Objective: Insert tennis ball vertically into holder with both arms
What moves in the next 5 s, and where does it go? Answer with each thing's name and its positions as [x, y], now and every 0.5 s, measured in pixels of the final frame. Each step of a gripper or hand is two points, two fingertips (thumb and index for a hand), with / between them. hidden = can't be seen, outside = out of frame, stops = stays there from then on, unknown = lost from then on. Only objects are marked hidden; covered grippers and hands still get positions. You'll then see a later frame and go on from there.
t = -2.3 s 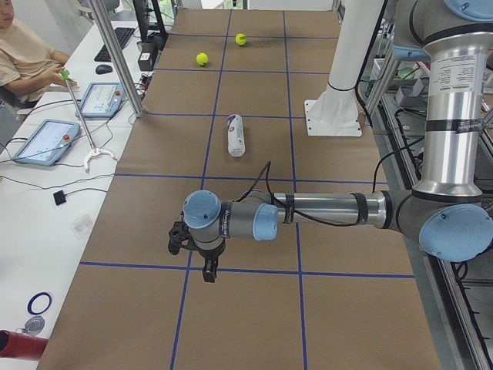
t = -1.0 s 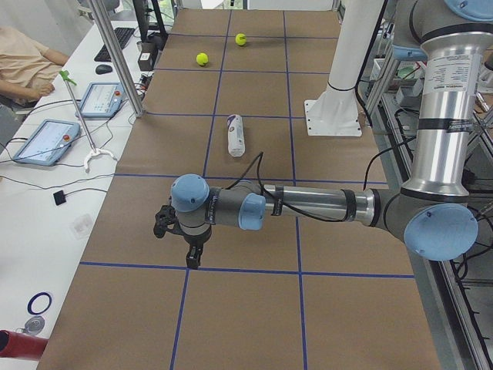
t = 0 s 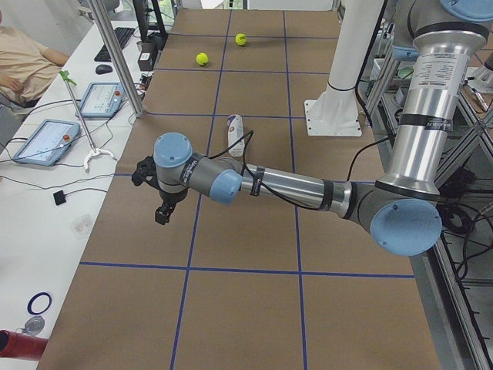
seated person's hand: [20, 83]/[23, 89] outside outside [25, 104]/[28, 109] [27, 106]/[29, 110] [27, 106]/[29, 110] outside outside outside outside outside
robot's left gripper: [167, 220]/[181, 197] [155, 160]/[175, 146] [162, 114]/[182, 103] [183, 94]/[202, 88] [202, 95]/[222, 93] [216, 103]/[235, 102] [221, 108]/[239, 108] [223, 112]/[241, 112] [226, 116]/[243, 115] [225, 119]/[242, 118] [226, 121]/[243, 120]

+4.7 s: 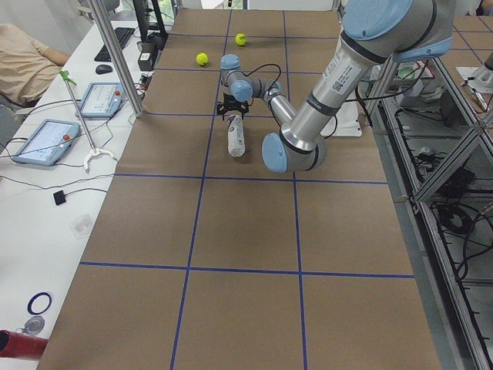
clear tennis ball can with white label: [236, 136] [236, 136] [236, 136] [234, 130] [230, 116] [227, 103] [226, 92] [225, 81] [226, 77] [229, 88] [233, 93]
robot's left gripper: [225, 120]/[242, 119] [227, 122]/[244, 121] [226, 126]/[243, 125] [226, 126]/[241, 126] [224, 117]/[237, 117] [218, 86]/[232, 86] [214, 62]/[228, 60] [210, 51]/[225, 48] [216, 63]/[230, 59] [220, 74]/[234, 70] [225, 79]/[239, 75]

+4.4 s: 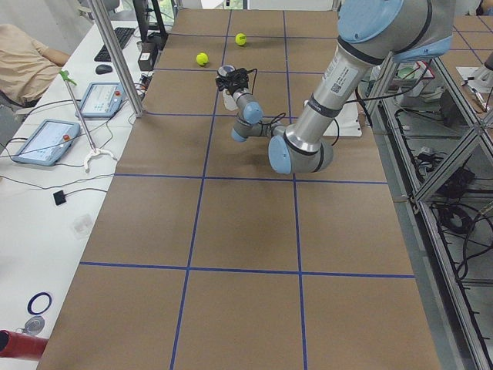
clear tennis ball can with white label: [229, 88] [233, 92] [236, 97] stops
robot's left gripper: [219, 73]/[233, 69] [225, 78]/[238, 74] [227, 82]/[241, 78] [229, 83]/[244, 79] stops
robot's right gripper: [228, 6]/outside [228, 6]/outside [228, 6]/outside [228, 6]/outside [228, 6]/[228, 0] [232, 17]/[232, 12] [239, 29]/[237, 23] [241, 35]/[239, 29] [242, 37]/[240, 31] [243, 40]/[241, 33] [243, 42]/[241, 37]

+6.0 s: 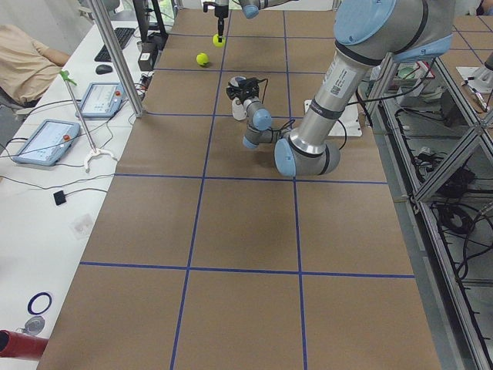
yellow tennis ball: [219, 40] [224, 49] [230, 57] [235, 67] [236, 84] [236, 101] [237, 113] stops
robot's right gripper: [220, 42]/[220, 39] [218, 47]/[220, 44] [225, 56]/[228, 52] [236, 68]/[239, 63] [240, 73]/[243, 66] [240, 74]/[243, 65] [240, 74]/[243, 64] [234, 67]/[235, 58] [223, 50]/[222, 42] [214, 40]/[213, 31] [204, 42]/[202, 34]

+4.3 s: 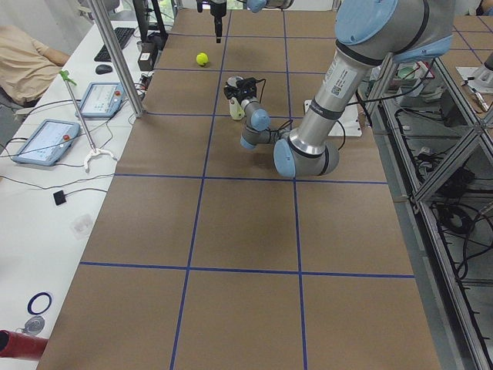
yellow tennis ball: [202, 59] [202, 59] [202, 59] [202, 59] [202, 59] [201, 59] [200, 59] [204, 56] [208, 52] [218, 56] [231, 63]
robot's right gripper: [219, 43]/[217, 34] [207, 41]/[205, 32] [200, 47]/[198, 39] [199, 53]/[197, 45] [202, 60]/[201, 52] [204, 63]/[202, 55] [203, 63]/[201, 57] [198, 60]/[198, 55] [207, 55]/[207, 50] [219, 61]/[221, 56] [231, 67]/[233, 62]

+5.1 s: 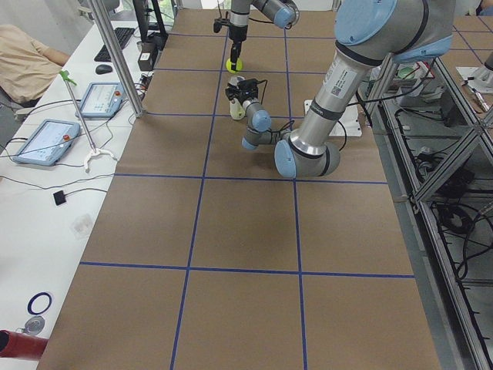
yellow tennis ball: [234, 66] [236, 77] [237, 87] [237, 97] [237, 103] hidden hidden hidden hidden [239, 103] [239, 103]
robot's left gripper: [229, 84]/[244, 81] [229, 84]/[244, 81] [229, 84]/[244, 81] [229, 84]/[244, 81] [229, 81]/[244, 78] [230, 73]/[246, 70] [222, 68]/[240, 64] [195, 91]/[213, 87] [167, 125]/[186, 119] [151, 169]/[171, 159] [154, 204]/[175, 189]
robot's right gripper: [233, 70]/[236, 64] [237, 75]/[239, 68] [238, 73]/[241, 65] [238, 72]/[240, 64] [230, 62]/[231, 54] [220, 47]/[220, 38] [208, 31]/[207, 22] [199, 24]/[198, 16] [205, 14]/[204, 7] [216, 8]/[215, 1] [228, 4]/outside

